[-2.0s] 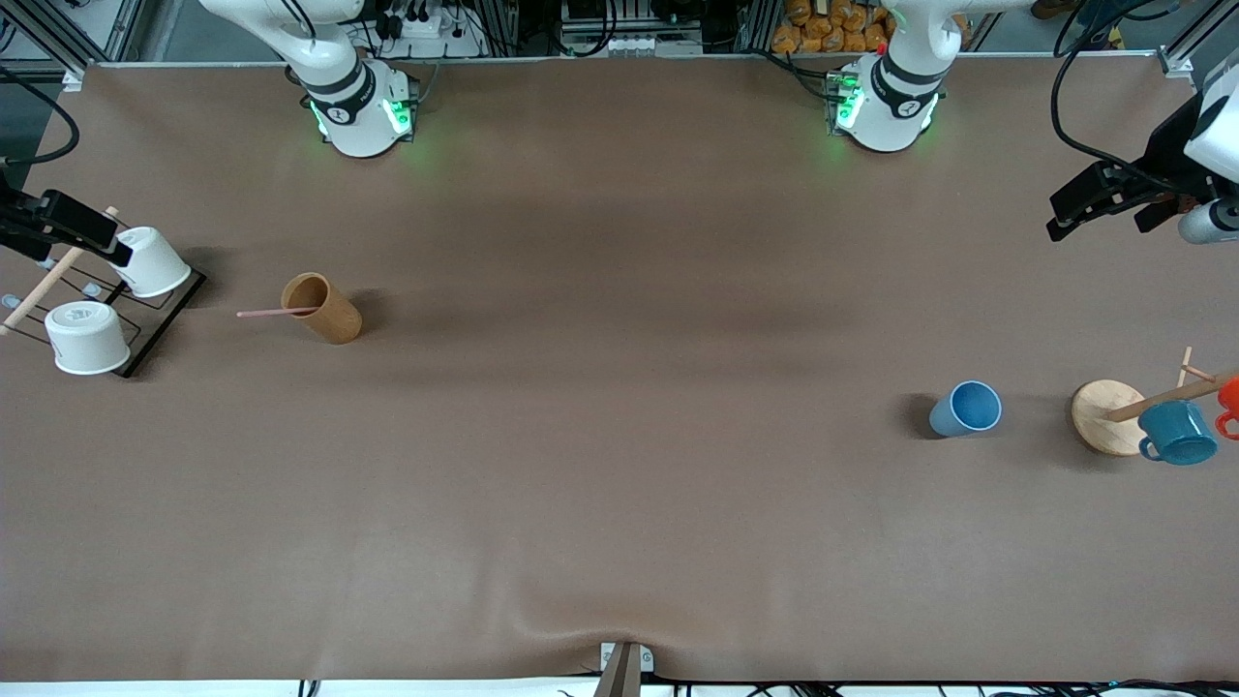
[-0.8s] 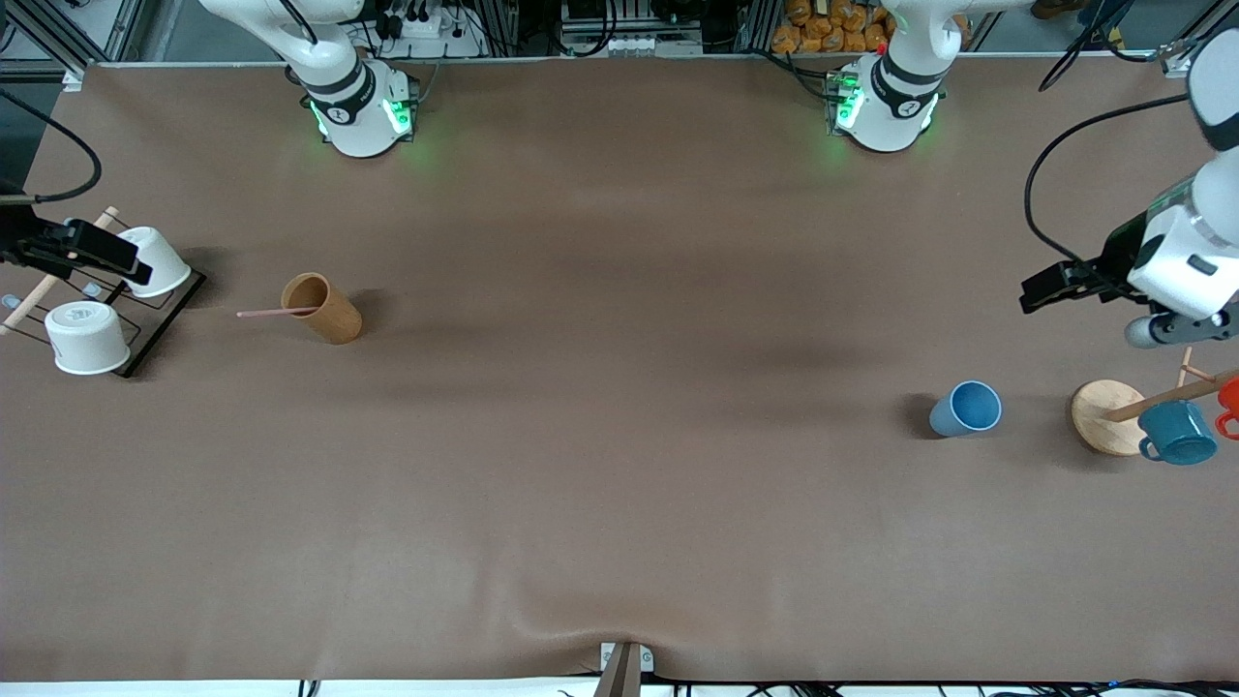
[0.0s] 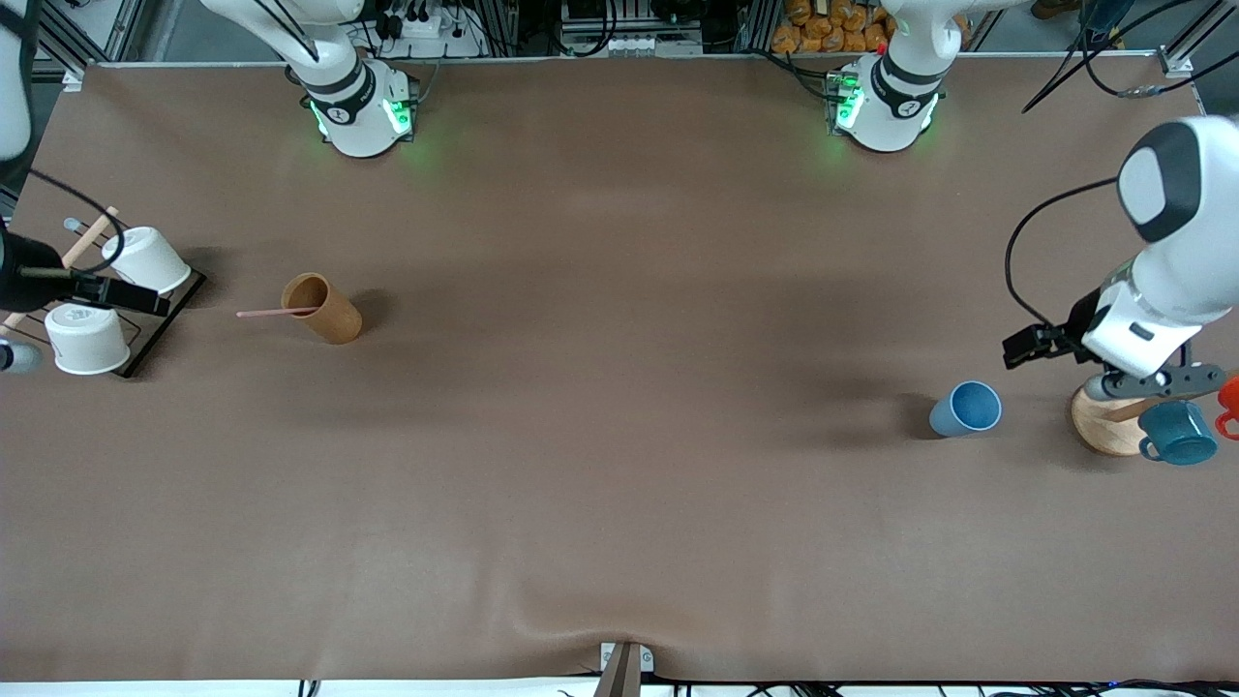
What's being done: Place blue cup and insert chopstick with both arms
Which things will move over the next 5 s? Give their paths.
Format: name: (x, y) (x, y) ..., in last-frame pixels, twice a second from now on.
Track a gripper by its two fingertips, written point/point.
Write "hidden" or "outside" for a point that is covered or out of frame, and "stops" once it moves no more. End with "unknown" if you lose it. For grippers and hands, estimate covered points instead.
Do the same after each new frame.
blue cup: (966, 409) (966, 409) (966, 409) (966, 409) (966, 409) (949, 409) (861, 376) (715, 330) (639, 318) (622, 324) (623, 327)
pink chopstick: (283, 312) (283, 312) (283, 312) (283, 312) (283, 312) (283, 312) (283, 312) (284, 310) (267, 303) (249, 299) (254, 298)
robot's left gripper: (1010, 364)/(1074, 357) (990, 401)/(1050, 400) (994, 410)/(1051, 409) (982, 417)/(1035, 416) (979, 412)/(1010, 412) (983, 415)/(986, 415) (894, 380)/(898, 381) (731, 328)/(734, 328) (657, 313)/(660, 312) (636, 315)/(639, 314) (621, 337)/(650, 320)
robot's right gripper: (99, 298)/(164, 308) (152, 301)/(202, 324) (200, 305)/(231, 324) (221, 309)/(243, 322) (236, 312)/(251, 322) (244, 313)/(255, 320) (249, 315)/(253, 318) (252, 312)/(256, 315) (227, 301)/(231, 304) (188, 293)/(193, 296) (192, 293)/(198, 295)

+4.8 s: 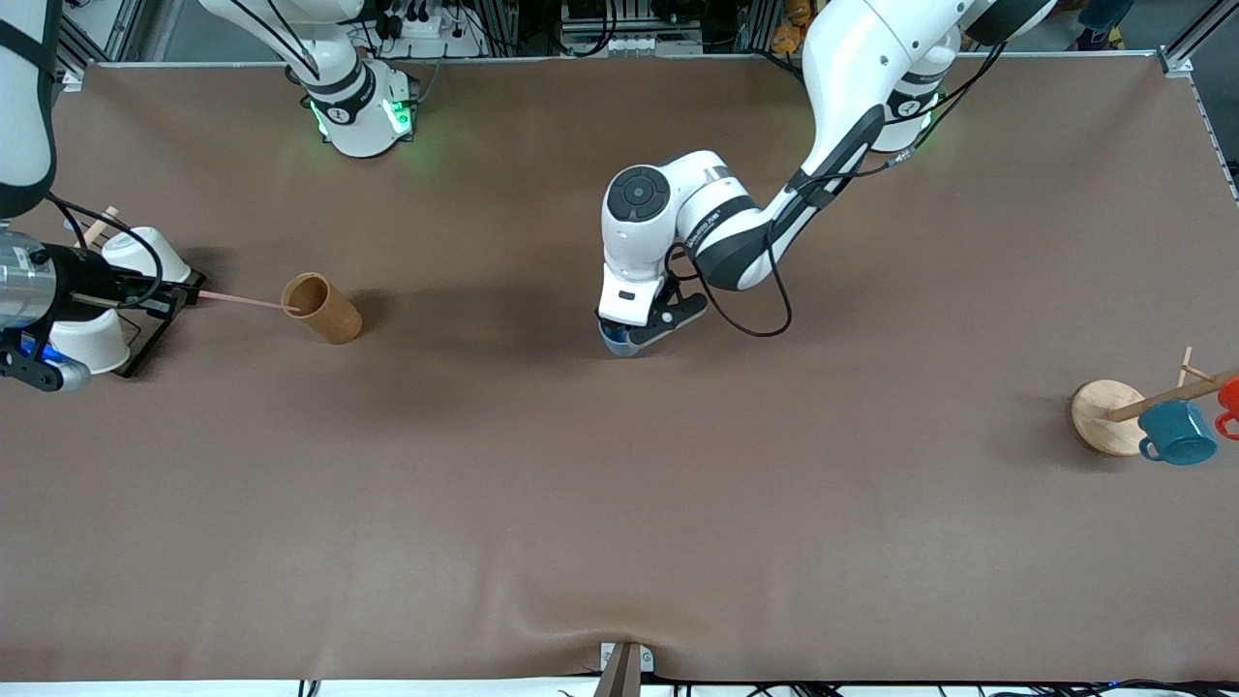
pink chopstick: (244, 300) (272, 294) (397, 302) (524, 309) (579, 318) (605, 330) stops
robot's left gripper: (627, 326)/(645, 316) (640, 366)/(687, 337) (710, 390)/(763, 359) (785, 417)/(844, 393) (798, 417)/(858, 397) (876, 427)/(943, 418) (973, 391)/(1050, 386) (1014, 344)/(1098, 340) (1050, 292)/(1141, 288) (1059, 252)/(1146, 246) (1062, 246)/(1149, 239)
robot's right gripper: (189, 293)/(195, 295) (227, 285)/(233, 288) (352, 284)/(357, 288) (492, 300)/(495, 304) (558, 300)/(561, 305) (582, 309)/(590, 320) (543, 293)/(574, 341) (416, 293)/(451, 351) (276, 290)/(325, 335) (148, 276)/(211, 306) (80, 280)/(149, 289)

